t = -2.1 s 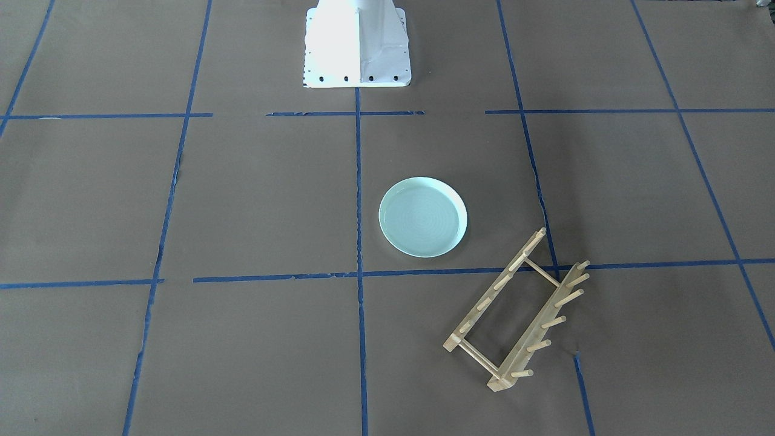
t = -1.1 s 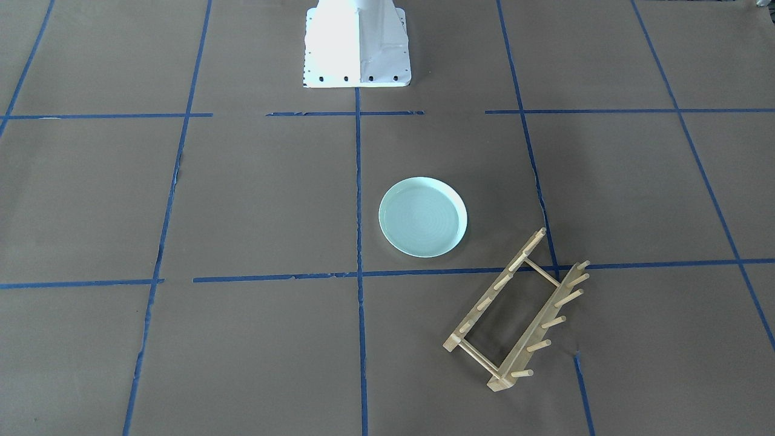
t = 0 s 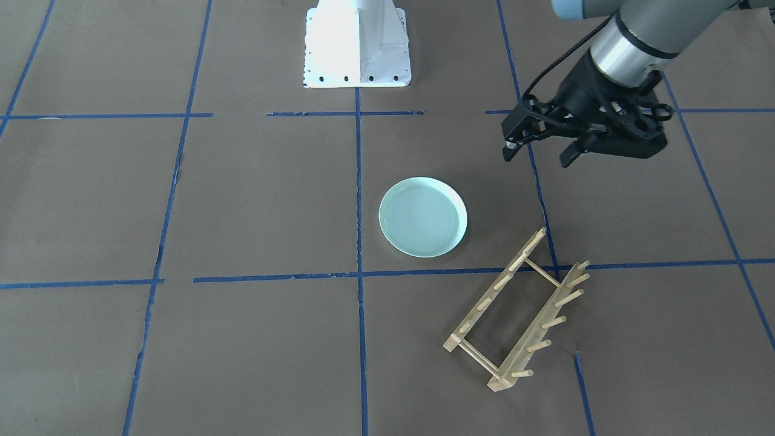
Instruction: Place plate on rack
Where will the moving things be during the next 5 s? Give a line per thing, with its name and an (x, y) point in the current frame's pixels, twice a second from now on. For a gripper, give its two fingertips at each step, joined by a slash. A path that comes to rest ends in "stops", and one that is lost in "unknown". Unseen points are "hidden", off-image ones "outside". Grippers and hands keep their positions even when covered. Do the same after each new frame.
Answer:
robot's left gripper: (561, 163)/(509, 157) (494, 172)/(441, 166) (454, 177)/(402, 175) (420, 200)/(375, 200) (411, 214)/(370, 212) (409, 219)/(370, 217) (400, 220)/(376, 218) (391, 219)/(380, 218) (390, 219)/(379, 218) (392, 220)/(381, 219) (389, 218)/(386, 218)

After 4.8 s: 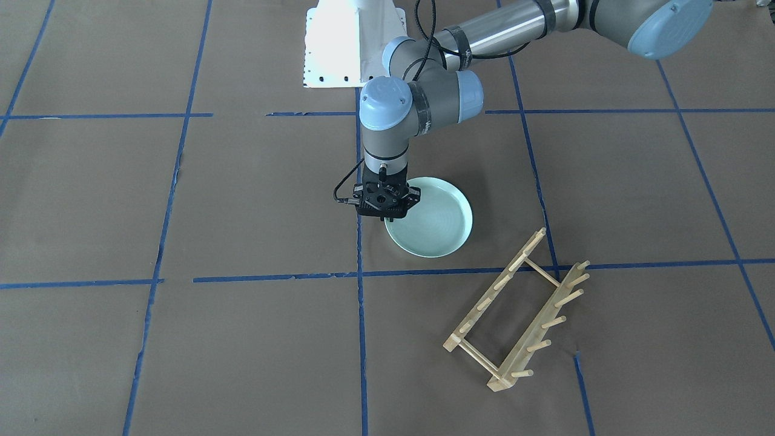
light blue plate: (429, 217) (430, 198) (431, 179) (454, 167) (485, 156) (510, 156) (519, 195) (528, 246) (537, 298) (537, 314) (533, 321)
robot's left gripper: (392, 220)/(384, 219) (384, 210)/(382, 210) (384, 174)/(383, 173) (408, 132)/(407, 131) (454, 118)/(453, 117) (484, 117)/(483, 116) (512, 161)/(512, 160) (531, 217)/(531, 216) (545, 275)/(545, 275) (548, 299)/(548, 299) (541, 307)/(541, 307)

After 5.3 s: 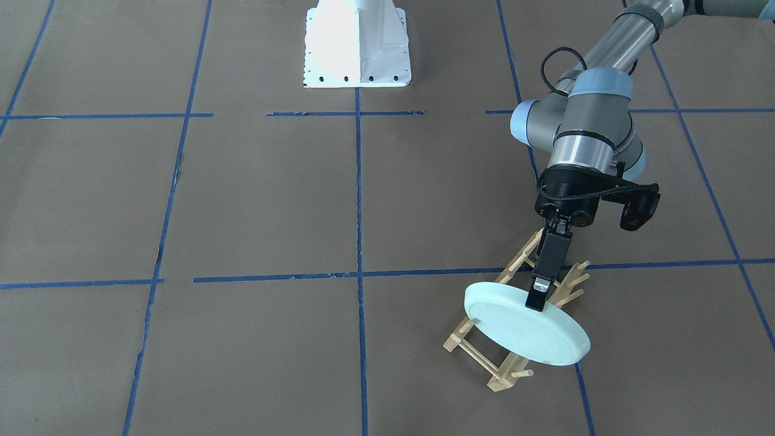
light blue plate: (527, 323) (521, 328) (515, 333) (509, 337) stops
robot's left gripper: (534, 310)/(534, 310) (527, 311)/(527, 311) (526, 307)/(528, 304) (533, 302)/(527, 292) (564, 295)/(523, 280) (645, 287)/(578, 275) (735, 282)/(661, 272) outside/(742, 235) outside outside outside

